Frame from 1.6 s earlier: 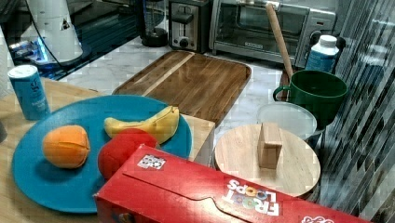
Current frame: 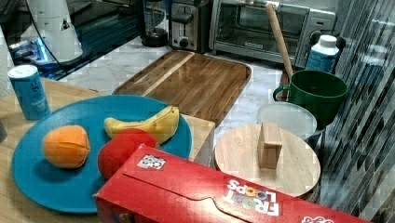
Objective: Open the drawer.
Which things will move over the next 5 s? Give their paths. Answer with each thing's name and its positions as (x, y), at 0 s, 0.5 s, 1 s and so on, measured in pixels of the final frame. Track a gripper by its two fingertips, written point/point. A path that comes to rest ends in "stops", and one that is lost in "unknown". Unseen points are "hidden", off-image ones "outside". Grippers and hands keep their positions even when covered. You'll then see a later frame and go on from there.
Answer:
black robot gripper: outside (144, 30)/(175, 19) (145, 41)/(169, 30) (137, 58)/(160, 46) (123, 79)/(149, 65) (120, 93)/(143, 81) (118, 104)/(142, 92) (118, 109)/(145, 97) (123, 112)/(153, 102) (131, 110)/(162, 104) (150, 93)/(176, 88)

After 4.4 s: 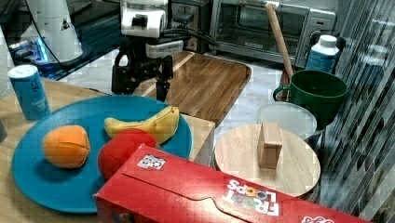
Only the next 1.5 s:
black robot gripper: (128, 113)/(160, 107) (146, 96)/(173, 91) (165, 79)/(186, 76) (180, 66)/(197, 64)

